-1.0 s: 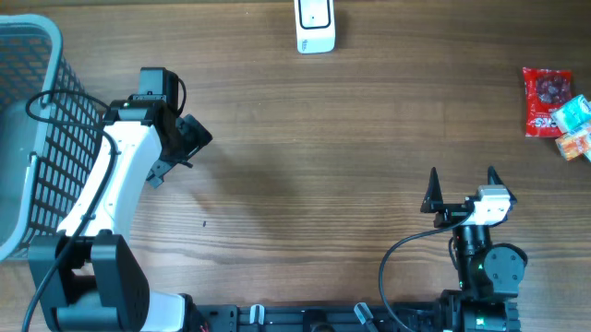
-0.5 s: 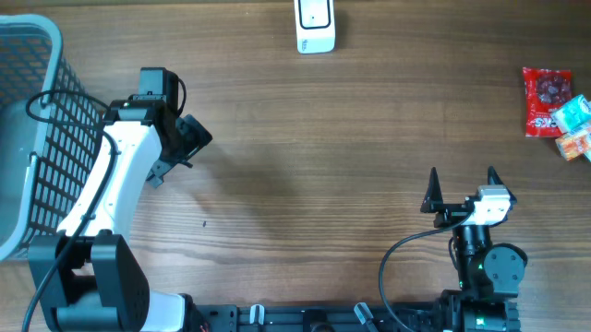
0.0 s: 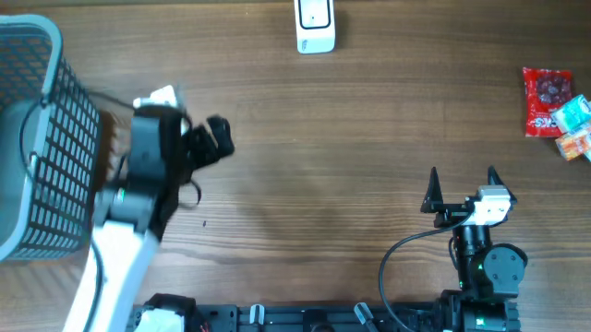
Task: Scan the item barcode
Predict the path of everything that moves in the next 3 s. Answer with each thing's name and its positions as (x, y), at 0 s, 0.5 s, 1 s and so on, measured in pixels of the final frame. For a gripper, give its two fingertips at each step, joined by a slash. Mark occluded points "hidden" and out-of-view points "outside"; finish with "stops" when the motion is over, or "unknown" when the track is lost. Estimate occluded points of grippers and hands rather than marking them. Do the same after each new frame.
robot's left gripper: (181, 140)/(225, 124) (189, 178)/(235, 190) (169, 173)/(214, 176) (163, 174)/(213, 179) (150, 177)/(200, 176) stops

